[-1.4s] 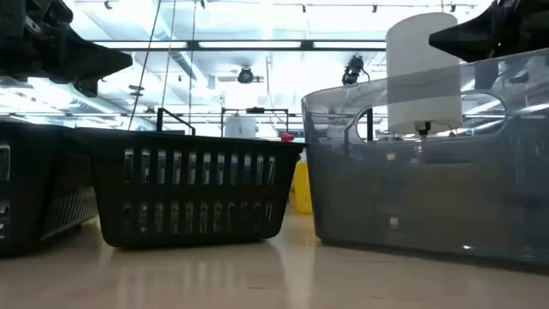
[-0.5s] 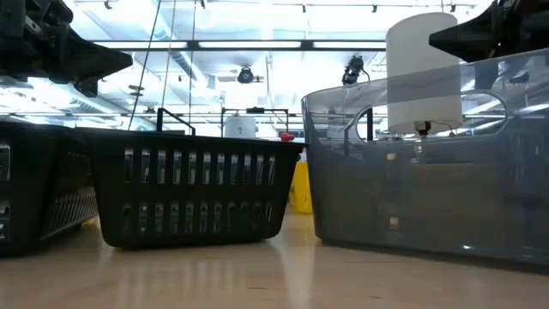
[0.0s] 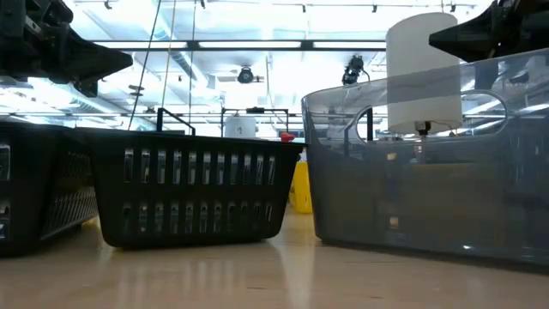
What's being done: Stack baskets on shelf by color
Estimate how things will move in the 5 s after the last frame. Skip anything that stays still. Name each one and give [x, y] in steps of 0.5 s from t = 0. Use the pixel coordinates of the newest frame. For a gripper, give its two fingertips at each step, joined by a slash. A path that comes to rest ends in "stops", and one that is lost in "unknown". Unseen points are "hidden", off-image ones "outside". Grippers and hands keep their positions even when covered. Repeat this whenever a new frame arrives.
robot's right gripper: [427, 40]/[427, 41] [427, 40]/[427, 41] [427, 40]/[427, 41] [427, 40]/[427, 41] [427, 40]/[427, 41] [427, 40]/[427, 41] [428, 37]/[428, 38] [410, 18]/[410, 18] [379, 44]/[379, 48] [407, 101]/[410, 108] [418, 128]/[419, 131]

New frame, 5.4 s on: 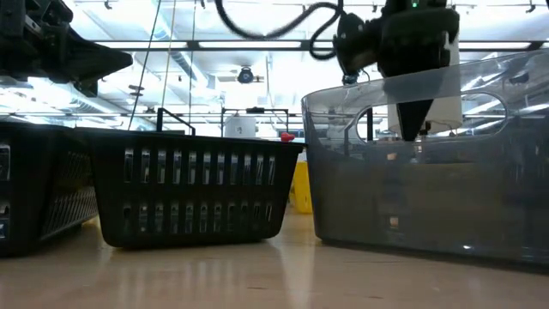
translucent gray plastic bin: [433, 161] [433, 158] [435, 108] [437, 58] [496, 34] [531, 44] hidden hidden hidden hidden hidden
robot's right gripper: [406, 144]/[406, 146] [417, 187]/[415, 185] [414, 182]/[414, 182] [405, 103]/[405, 103] [491, 38]/[491, 38] outside outside outside outside outside outside

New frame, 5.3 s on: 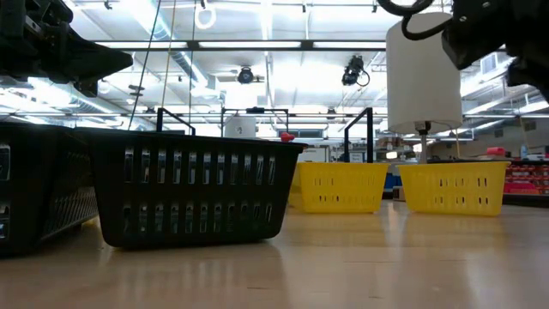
translucent gray plastic bin: hidden [527, 176] [495, 162] [488, 163] stops
translucent gray plastic bin: hidden hidden hidden hidden hidden hidden hidden [224, 131] [280, 53] [418, 40] [474, 53]
robot's right gripper: outside [547, 188]/[535, 188] [427, 135]/[422, 142] [303, 79]/[305, 90] [203, 112]/[209, 116] [171, 159]/[178, 160] [178, 176]/[178, 176] [193, 129]/[193, 129] outside outside outside

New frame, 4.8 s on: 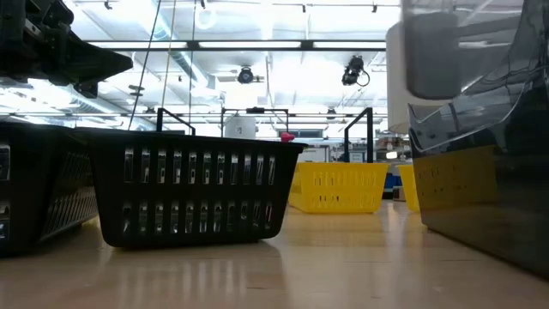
translucent gray plastic bin: [487, 163] [487, 163] [489, 165] [489, 165] [491, 163] [489, 149] [451, 125] [377, 110] [303, 96] [310, 124] [319, 144]
translucent gray plastic bin: [474, 47] [474, 64] [487, 120] [487, 123] [489, 125] [487, 116] [450, 100] [377, 92] [305, 84] [310, 115] [318, 137]
robot's right gripper: outside outside outside outside outside outside outside outside [286, 81]/[285, 81] [292, 119]/[292, 119] [308, 142]/[308, 142]

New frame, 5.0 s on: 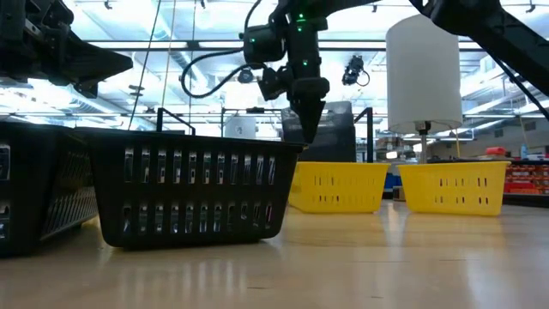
yellow slotted basket: [337, 187] [337, 187] [337, 187] [337, 187] [337, 187] [337, 187] [337, 187] [337, 187] [337, 187] [338, 176] [345, 135]
robot's right gripper: [308, 142]/[308, 142] [311, 143]/[311, 143] [294, 112]/[296, 113] [271, 88]/[272, 89] [198, 38]/[207, 47] [172, 50]/[187, 64] [208, 86]/[219, 97] [307, 127]/[305, 127] [334, 182]/[330, 176] [338, 193]/[338, 192] [334, 120]/[334, 120]

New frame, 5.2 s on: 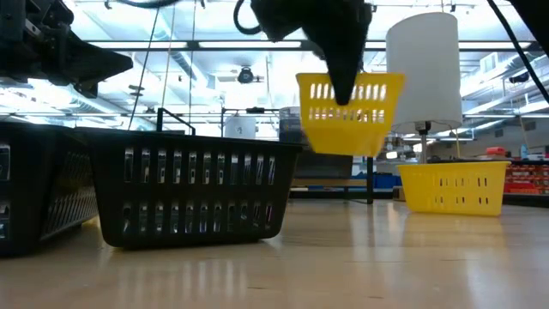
yellow slotted basket: [349, 112] [390, 119] [431, 126] [450, 141] [426, 161] [378, 161] [375, 178] stops
yellow slotted basket: [453, 188] [453, 188] [453, 188] [448, 188] [426, 188] [378, 188] stops
robot's right gripper: [343, 106]/[343, 107] [355, 93]/[355, 93] [441, 104]/[441, 104] [444, 151]/[444, 151] [418, 166]/[420, 166] [360, 155]/[358, 159] [297, 78]/[299, 88] [174, 76]/[184, 85] [84, 108]/[97, 109] [77, 156]/[87, 154] [101, 184]/[103, 183]

